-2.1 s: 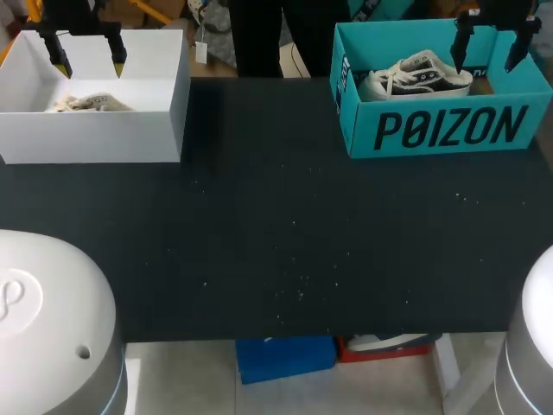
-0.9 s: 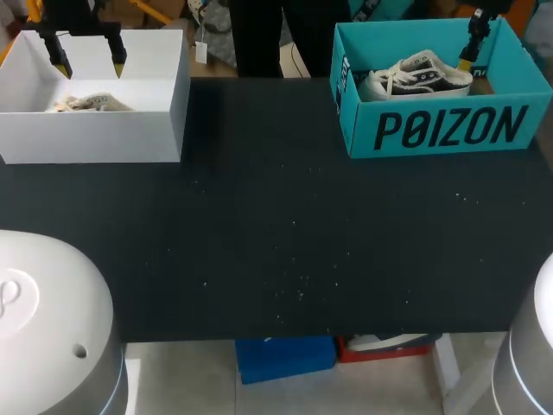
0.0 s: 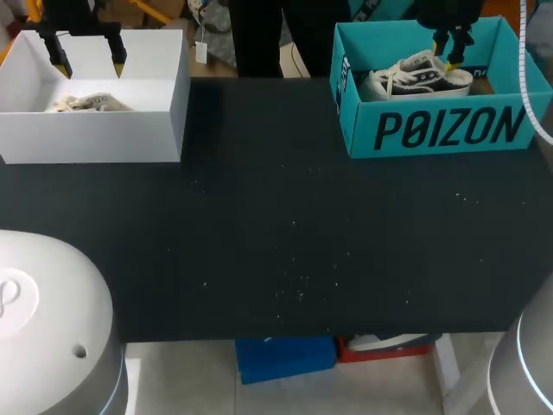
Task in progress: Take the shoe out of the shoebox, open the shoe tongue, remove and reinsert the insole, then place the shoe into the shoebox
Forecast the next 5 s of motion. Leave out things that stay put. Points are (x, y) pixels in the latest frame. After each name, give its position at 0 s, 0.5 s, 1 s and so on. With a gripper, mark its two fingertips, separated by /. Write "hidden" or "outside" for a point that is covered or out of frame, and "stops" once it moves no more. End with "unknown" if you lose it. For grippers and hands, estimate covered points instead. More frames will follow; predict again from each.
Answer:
black and white canvas sneaker: (416, 81) (416, 81) (416, 81) (416, 81) (416, 81) (424, 71) (444, 45) (433, 18) (370, 42) (289, 99) (243, 147)
robot's right gripper: (447, 72)/(438, 57) (436, 74)/(431, 63) (429, 86)/(426, 76) (430, 95)/(428, 85) (429, 92)/(429, 91) (434, 79)/(434, 79) (462, 48)/(462, 47) (458, 10)/(458, 10) (379, 4)/(379, 3) (278, 86)/(278, 85) (246, 159)/(246, 159)

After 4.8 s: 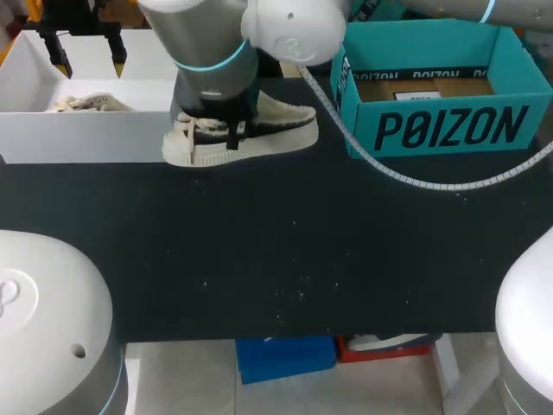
black and white canvas sneaker: (240, 132) (248, 169) (256, 206) stops
robot's right gripper: (250, 133)/(250, 133) (256, 187)/(256, 187) (267, 210)/(267, 210) (264, 223)/(269, 203) (259, 193)/(261, 153) (288, 185)/(284, 146) (293, 186)/(289, 147) (291, 187)/(287, 148) (305, 196)/(306, 158) (312, 210)/(315, 173) (315, 211)/(317, 177)

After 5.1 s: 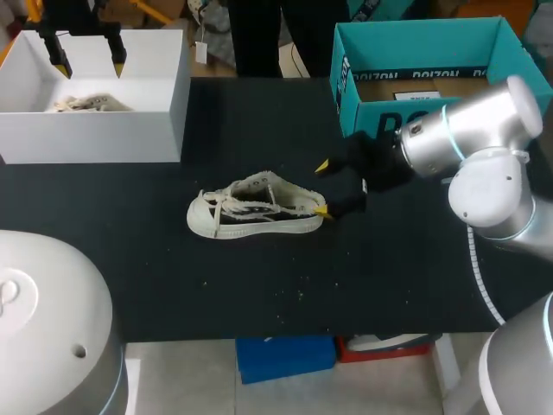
robot's left gripper: (70, 74)/(115, 75) (70, 74)/(115, 75) (70, 74)/(115, 75) (70, 74)/(115, 75) (70, 74)/(115, 75) (121, 83)/(168, 87) (173, 114)/(220, 121) (173, 120)/(221, 126) (215, 155)/(261, 167) (229, 177)/(271, 192) (237, 189)/(269, 203)
robot's right gripper: (314, 212)/(316, 178) (307, 215)/(309, 182) (305, 223)/(306, 191) (302, 227)/(302, 195) stops

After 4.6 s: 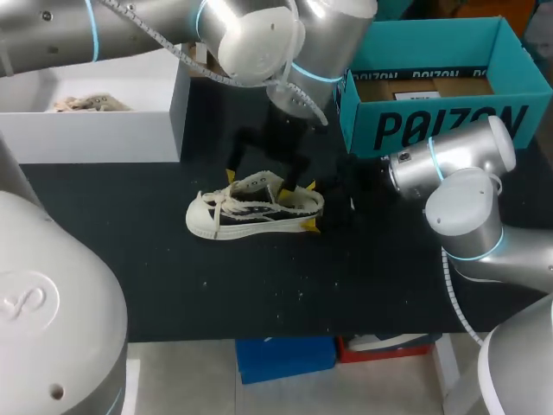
robot's left gripper: (232, 180)/(273, 195) (239, 191)/(265, 202) (253, 199)/(254, 200) (257, 189)/(258, 190) (225, 184)/(226, 184) (194, 188)/(216, 194) (169, 185)/(212, 192) (157, 195)/(200, 200) (172, 176)/(215, 182) (216, 151)/(236, 157) (237, 158)/(237, 158)

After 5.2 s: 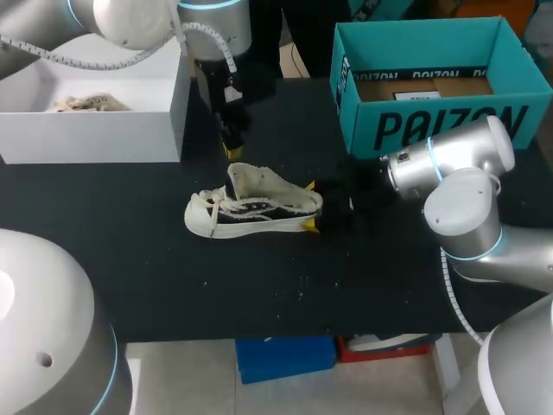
robot's left gripper: (237, 159)/(237, 159) (255, 161)/(255, 161) (274, 175)/(274, 175) (273, 174)/(273, 174) (269, 187)/(269, 187) (266, 206)/(266, 206) (265, 219)/(265, 219) (269, 226)/(269, 226) (268, 227)/(268, 227) (266, 220)/(267, 229) (261, 218)/(263, 229)

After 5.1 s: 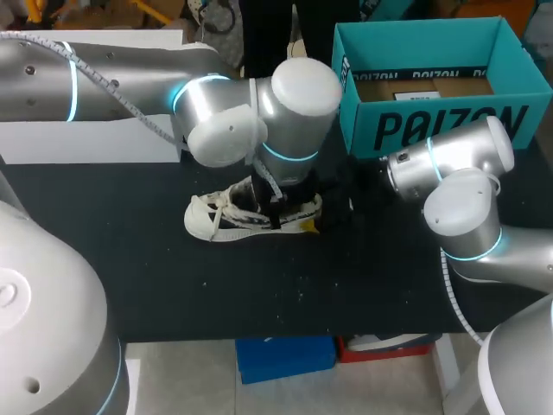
robot's left gripper: (260, 218)/(262, 230) (260, 208)/(263, 218) (262, 211)/(263, 215) (266, 208)/(267, 211) (269, 197)/(269, 198) (272, 194)/(272, 195) (270, 195)/(271, 196) (280, 196)/(282, 203) (286, 181)/(290, 215) (302, 188)/(303, 206) (303, 196)/(303, 206)

